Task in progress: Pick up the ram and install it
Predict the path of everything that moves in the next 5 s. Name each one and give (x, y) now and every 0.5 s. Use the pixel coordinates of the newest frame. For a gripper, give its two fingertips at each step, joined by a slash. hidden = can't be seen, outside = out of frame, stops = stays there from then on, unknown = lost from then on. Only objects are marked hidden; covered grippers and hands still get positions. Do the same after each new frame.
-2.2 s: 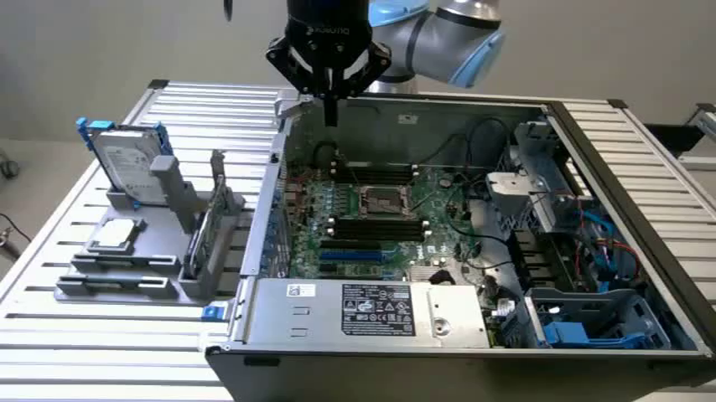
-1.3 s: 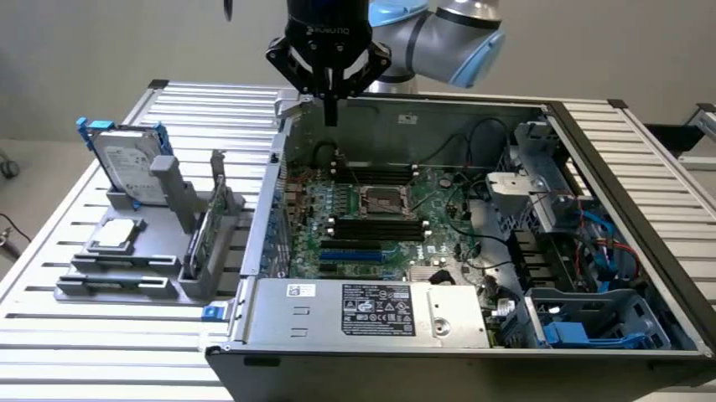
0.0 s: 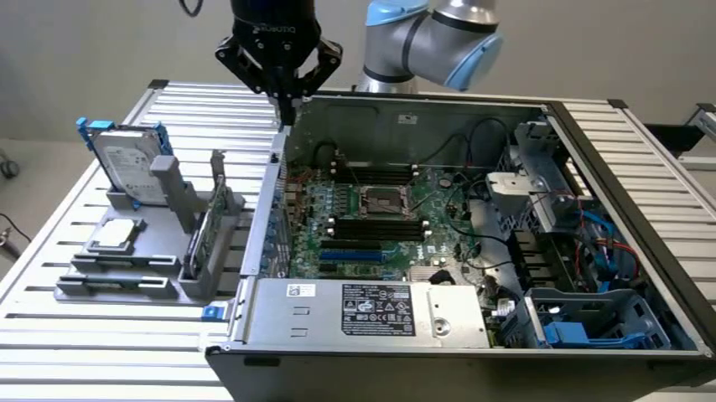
gripper: (292, 121)/(292, 121) (273, 121)/(273, 121) (254, 122)/(253, 122) (234, 125)/(233, 125) (214, 130)/(213, 130) (195, 137)/(195, 137) (177, 144)/(177, 144) (160, 152)/(160, 152) (144, 160)/(143, 160) (128, 168)/(127, 168) (111, 175)/(111, 175)

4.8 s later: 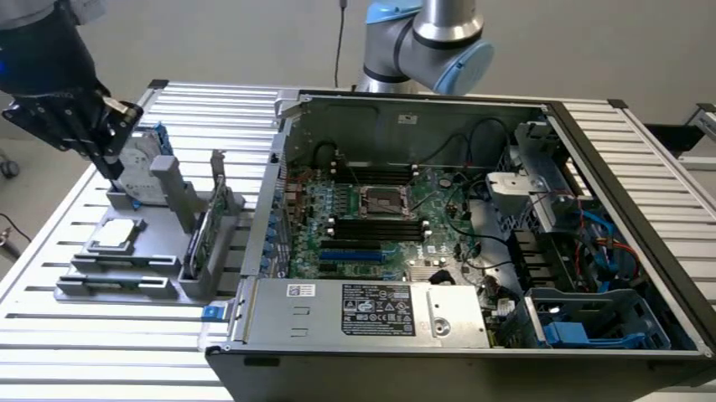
gripper: (118, 172)/(117, 172) (101, 180)/(101, 180) (85, 188)/(85, 187) (73, 194)/(73, 194) (69, 200)/(68, 200) (71, 204)/(71, 204) (80, 208)/(79, 208) (85, 211)/(84, 211) stops

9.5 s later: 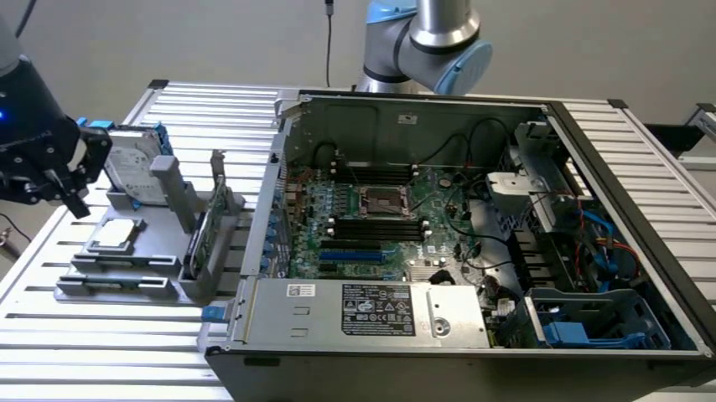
gripper: (82, 212)/(82, 212) (82, 212)/(82, 212) (82, 212)/(81, 213) (82, 213)/(81, 213) (82, 213)/(81, 214) (82, 214)/(81, 214) (82, 215)/(82, 215) (83, 216)/(83, 217) (84, 218)/(84, 219) (86, 218)/(83, 221) (93, 217)/(81, 231)

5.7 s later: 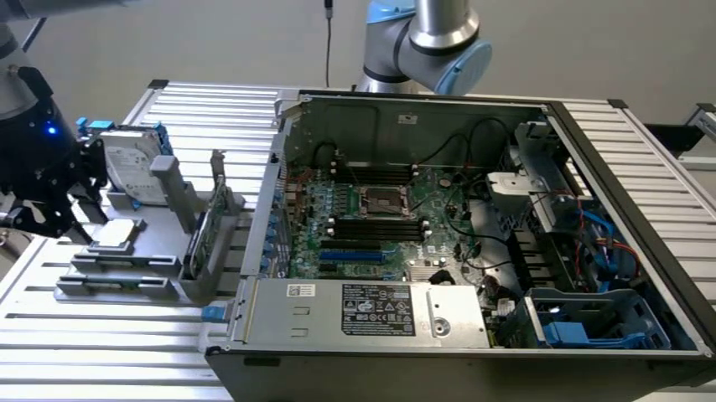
gripper: (97, 224)/(85, 239) (102, 227)/(85, 249) (103, 233)/(87, 256) (105, 239)/(90, 262) (107, 245)/(93, 268) (109, 251)/(95, 274) (110, 257)/(98, 280) (112, 262)/(101, 285) (115, 266)/(104, 289) (116, 269)/(105, 292) (119, 272)/(108, 295)

